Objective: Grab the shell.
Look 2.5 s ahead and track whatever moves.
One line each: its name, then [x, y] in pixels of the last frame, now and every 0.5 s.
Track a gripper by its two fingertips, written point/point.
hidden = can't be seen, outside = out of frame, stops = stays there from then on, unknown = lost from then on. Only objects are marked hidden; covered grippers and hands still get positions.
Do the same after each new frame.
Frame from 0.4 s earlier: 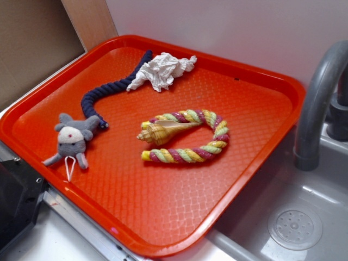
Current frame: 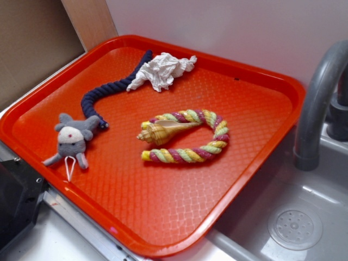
robot's right gripper: outside [10, 35]/[43, 37] [80, 70]/[118, 69] [129, 97]/[167, 101] [147, 118]/[184, 126] [157, 129]/[186, 137]

